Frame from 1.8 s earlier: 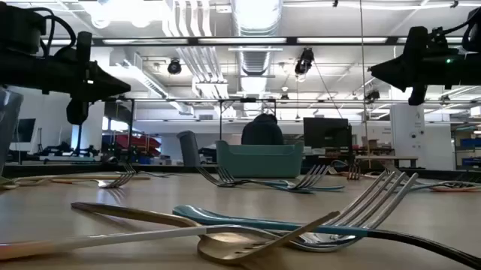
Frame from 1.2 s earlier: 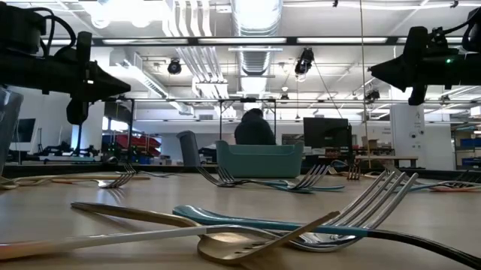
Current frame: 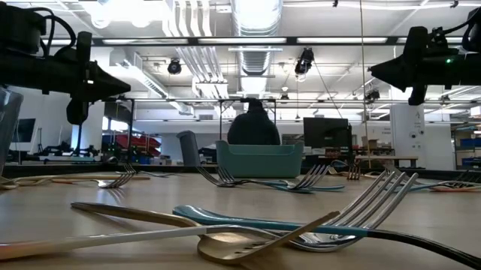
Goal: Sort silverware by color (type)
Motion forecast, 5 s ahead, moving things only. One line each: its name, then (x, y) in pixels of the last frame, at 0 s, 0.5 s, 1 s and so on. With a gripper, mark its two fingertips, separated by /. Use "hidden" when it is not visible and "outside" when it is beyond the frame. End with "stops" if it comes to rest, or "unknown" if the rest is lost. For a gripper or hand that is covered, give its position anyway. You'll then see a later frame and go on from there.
robot's right gripper: (366, 81)/(367, 84) (362, 77)/(363, 81) (362, 78)/(363, 81) (362, 77)/(363, 81) (364, 71)/(364, 75) (366, 56)/(367, 60) (367, 43)/(367, 47) (383, 113)/(387, 114) (385, 147)/(390, 147) (389, 153)/(402, 152) (397, 176)/(408, 174)

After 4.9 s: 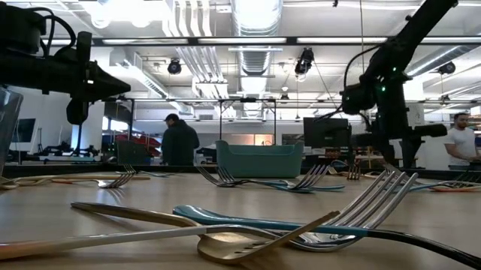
pink-handled fork: (388, 175) (386, 175) (385, 175) (385, 175) (385, 175) (385, 175) (385, 175) (380, 168) (369, 160) (368, 173) (368, 173)
robot's right gripper: (398, 172)/(409, 170) (399, 179)/(408, 178) (402, 174)/(402, 174) (382, 137)/(383, 137) (392, 155)/(397, 154) (394, 174)/(404, 173) (396, 178)/(399, 178) (399, 171)/(399, 171) (366, 135)/(366, 135) (356, 129)/(357, 129) (363, 169)/(374, 169)

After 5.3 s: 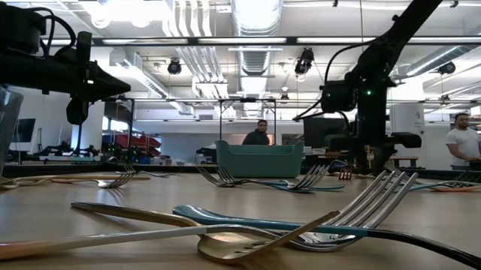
robot's right gripper: (368, 176)/(377, 176) (378, 184)/(380, 183) (380, 184)/(380, 184) (365, 159)/(366, 159) (294, 106)/(294, 106) (268, 121)/(269, 121) (265, 146)/(266, 146) (289, 136)/(292, 135) (341, 137)/(342, 136) (352, 152)/(355, 152) (370, 159)/(372, 159)

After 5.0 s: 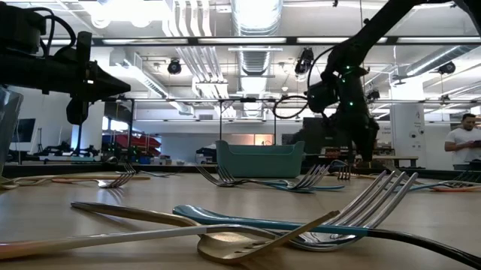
pink-handled fork: (372, 174) (372, 174) (372, 174) (373, 174) (375, 169) (376, 140) (374, 94) hidden hidden hidden hidden
robot's right gripper: (370, 159)/(372, 159) (382, 165)/(379, 164) (376, 170)/(373, 169) (384, 179)/(381, 178) (378, 171)/(378, 171) (369, 140)/(369, 140) (370, 61)/(370, 61) outside outside outside outside

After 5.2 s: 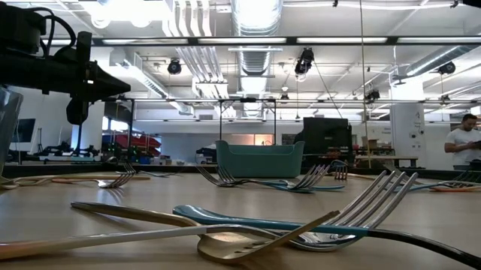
gold fork with pale handle: (351, 175) (351, 175) (351, 175) (351, 175) (351, 175) (351, 175) (350, 174) (338, 146) (320, 103) (302, 75) (279, 64)
robot's left gripper: (130, 89)/(130, 89) (130, 89)/(130, 89) (130, 89)/(130, 89) (130, 89)/(130, 89) (130, 89)/(130, 89) (130, 89)/(130, 89) (130, 89)/(130, 89) (130, 89)/(130, 89) (130, 89)/(130, 89) (129, 87)/(129, 87) (139, 51)/(139, 51)
robot's right gripper: outside (367, 58)/(366, 60) (352, 87)/(355, 89) (351, 133)/(359, 132) (349, 164)/(355, 163) (349, 177)/(356, 175) (353, 177)/(353, 177) (340, 147)/(341, 147) (317, 92)/(318, 92) (311, 89)/(312, 90) (267, 52)/(267, 53)

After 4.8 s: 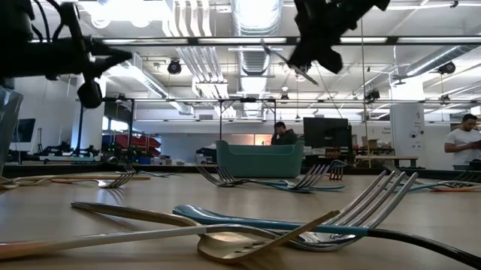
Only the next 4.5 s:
gold fork with pale handle: (289, 63) (263, 66) (258, 65) (262, 65) (257, 56) (251, 50) (251, 50) (251, 50) (249, 50) (247, 52)
robot's left gripper: (133, 53)/(133, 53) (158, 39)/(157, 36) (188, 68)/(195, 59) (233, 57)/(239, 45) (241, 55)/(246, 43) (242, 51)/(246, 38) (245, 40)/(249, 28) (249, 35)/(251, 30) (250, 34)/(250, 34) (247, 37)/(247, 37)
robot's right gripper: (285, 64)/(286, 64) (261, 68)/(261, 68) (257, 69)/(258, 70) (262, 70)/(263, 71) (258, 64)/(258, 64) (252, 59)/(252, 59) (251, 59)/(252, 59) (251, 59)/(252, 59) (252, 59)/(252, 59) (254, 58)/(261, 61)

